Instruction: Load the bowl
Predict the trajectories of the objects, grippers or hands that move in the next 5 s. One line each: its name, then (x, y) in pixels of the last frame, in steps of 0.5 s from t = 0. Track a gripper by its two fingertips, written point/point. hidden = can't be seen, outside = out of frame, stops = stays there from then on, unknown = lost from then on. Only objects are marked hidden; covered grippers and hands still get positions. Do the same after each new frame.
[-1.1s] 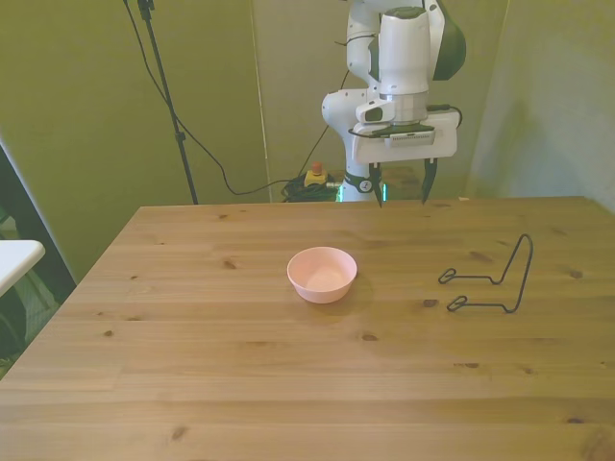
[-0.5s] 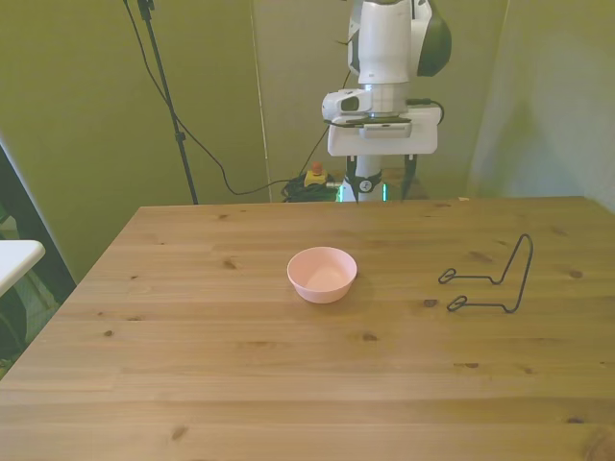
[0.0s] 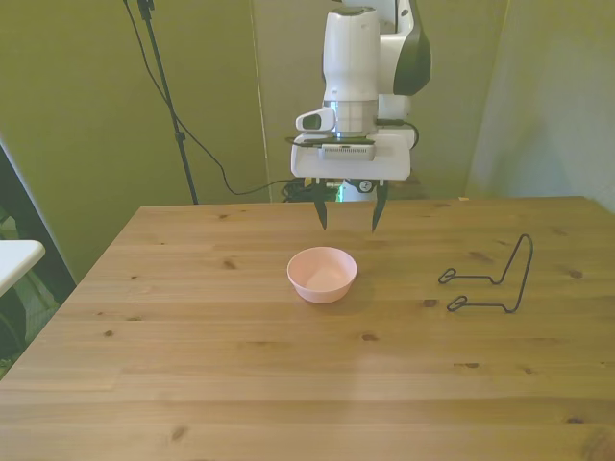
pink bowl: (322, 275) (322, 275) (322, 275) (321, 275) (320, 275) (331, 268) (392, 226) (445, 233) (475, 240) (482, 252) (490, 259)
gripper: (325, 231)/(369, 234) (324, 268)/(368, 274) (319, 279)/(360, 286) (328, 285)/(354, 290) (341, 288)/(351, 290) (357, 283)/(358, 283) (414, 217)/(414, 217) (490, 214)/(490, 214) (505, 218)/(505, 218) (503, 232)/(503, 232) (514, 234)/(514, 234)

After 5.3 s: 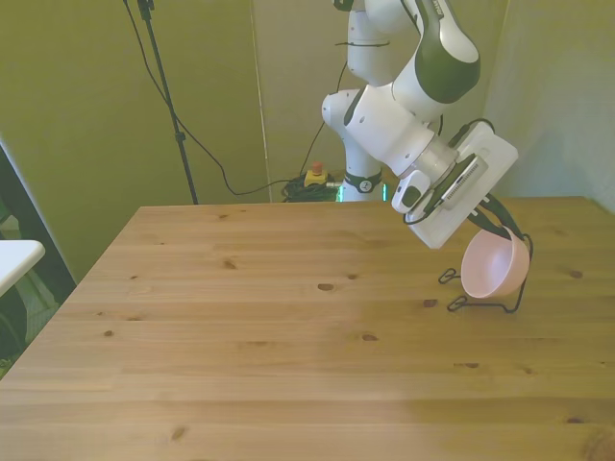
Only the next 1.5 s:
gripper: (516, 238)/(516, 238) (515, 242)/(515, 242) (513, 246)/(519, 240) (499, 243)/(519, 223)

